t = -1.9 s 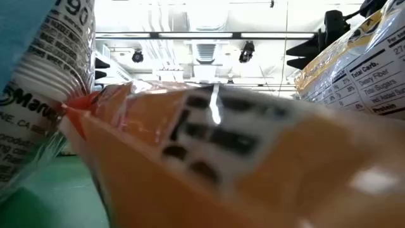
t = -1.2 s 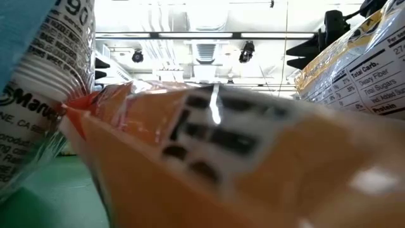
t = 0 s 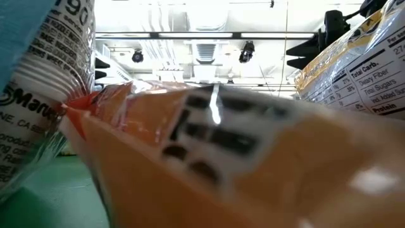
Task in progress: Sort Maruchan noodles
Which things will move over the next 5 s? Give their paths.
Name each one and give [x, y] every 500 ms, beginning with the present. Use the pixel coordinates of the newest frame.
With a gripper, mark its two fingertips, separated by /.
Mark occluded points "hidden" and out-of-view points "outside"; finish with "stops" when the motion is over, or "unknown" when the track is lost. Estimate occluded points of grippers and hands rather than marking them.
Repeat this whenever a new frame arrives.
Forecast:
robot's left gripper: [108, 74]/[111, 67] [108, 74]/[111, 67] [108, 74]/[111, 67] [107, 70]/[110, 63] [107, 59]/[109, 51] [110, 63]/[111, 54] [116, 60]/[116, 51] [130, 54]/[131, 47] [150, 60]/[151, 53] [150, 61]/[152, 51] [136, 68]/[141, 58]
robot's right gripper: [285, 55]/[286, 63] [285, 54]/[286, 63] [285, 53]/[286, 63] [285, 53]/[286, 65] [276, 48]/[279, 58] [270, 49]/[275, 58] [277, 64]/[283, 71] [303, 78]/[311, 85] [290, 72]/[299, 82] [240, 64]/[247, 78] [214, 79]/[222, 95]

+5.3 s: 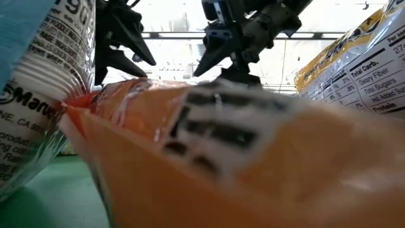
robot's left gripper: [147, 77]/[153, 68] [136, 125]/[143, 120] [156, 150]/[165, 145] [158, 151]/[166, 146] [159, 152]/[167, 148] [160, 152]/[168, 147] [160, 151]/[169, 147] [162, 124]/[170, 117] [161, 73]/[168, 63] [166, 57]/[172, 49] [152, 72]/[158, 66]
robot's right gripper: [196, 76]/[204, 92] [187, 87]/[196, 101] [187, 85]/[197, 103] [189, 92]/[200, 109] [188, 93]/[199, 108] [176, 121]/[191, 136] [179, 123]/[187, 132] [189, 118]/[189, 118] [200, 87]/[200, 87] [207, 71]/[207, 71] [216, 77]/[217, 79]

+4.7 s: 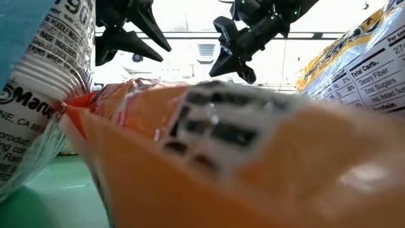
robot's left gripper: [163, 59]/[169, 52] [159, 92]/[165, 86] [173, 132]/[181, 126] [196, 146]/[204, 141] [210, 122]/[217, 118] [212, 119]/[219, 115] [213, 119]/[219, 115] [217, 115]/[224, 111] [216, 117]/[222, 113] [216, 118]/[222, 114] [213, 121]/[220, 117]
robot's right gripper: [210, 75]/[210, 75] [226, 79]/[228, 85] [254, 101]/[252, 102] [250, 111]/[247, 109] [249, 106]/[248, 106] [249, 106]/[246, 104] [248, 108]/[245, 107] [246, 112]/[243, 109] [246, 134]/[243, 129] [246, 133]/[244, 129] [252, 126]/[251, 125]

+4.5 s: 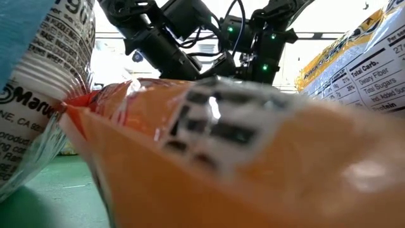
yellow and blue noodle packet: hidden hidden hidden [244, 95] [222, 74] [209, 81] hidden hidden hidden hidden hidden
robot's left gripper: [216, 118]/[222, 114] [213, 121]/[220, 117] [207, 110]/[214, 105] [195, 93]/[201, 89] [184, 81]/[190, 77] [162, 81]/[168, 79] [158, 83]/[163, 81] [155, 83]/[160, 82] [154, 83]/[160, 82] [154, 83]/[159, 82] [173, 85]/[178, 82]
robot's right gripper: [246, 133]/[244, 129] [252, 126]/[251, 125] [251, 124]/[251, 124] [250, 100]/[250, 100] [225, 71]/[225, 71] [211, 88]/[211, 88] [203, 106]/[203, 106] [210, 124]/[210, 124] [206, 122]/[207, 122] [207, 96]/[210, 96] [229, 72]/[231, 75]

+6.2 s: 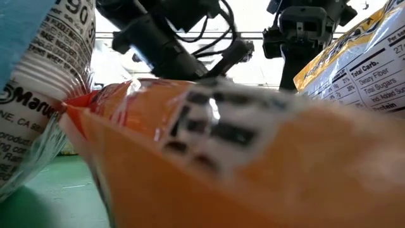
red noodle packet: hidden hidden hidden hidden hidden [268, 77] [308, 60] [347, 43] hidden hidden hidden
robot's left gripper: [227, 143]/[236, 137] [205, 156]/[214, 151] [198, 160]/[207, 156] [194, 162]/[203, 159] [196, 152]/[204, 148] [194, 119]/[201, 114] stops
robot's right gripper: [282, 92]/[283, 97] [272, 98]/[274, 103] [254, 110]/[259, 122] [241, 121]/[247, 137] [248, 125]/[250, 131] [265, 94]/[265, 99] [340, 37]/[337, 46] outside outside outside outside

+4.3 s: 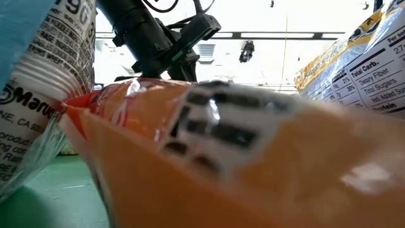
orange noodle packet: [237, 158] [237, 158] [237, 158] [237, 158] [237, 158] [237, 158] [237, 158] [237, 158] [234, 151] [230, 143] [226, 141]
yellow and white noodle packet: [366, 75] [366, 75] [366, 75] [366, 75] [366, 75] [366, 75] [366, 75] [366, 77] [364, 72] [362, 67] [353, 64]
white Maruchan noodle cup: [39, 89] [39, 89] [39, 89] [39, 89] [39, 89] [39, 89] [39, 89] [39, 89] [37, 91] [34, 93] [34, 96]
robot's left gripper: [194, 118]/[202, 113] [193, 118]/[201, 113] [194, 116]/[202, 110] [218, 71]/[227, 58] [229, 26]/[240, 7] [253, 8]/outside [322, 16]/outside [337, 56]/outside [298, 73]/[377, 26] [314, 104]/[389, 58] [311, 116]/[347, 95]
robot's right gripper: outside outside outside outside/[352, 17] outside/[349, 16] outside outside outside outside outside outside/[380, 119]

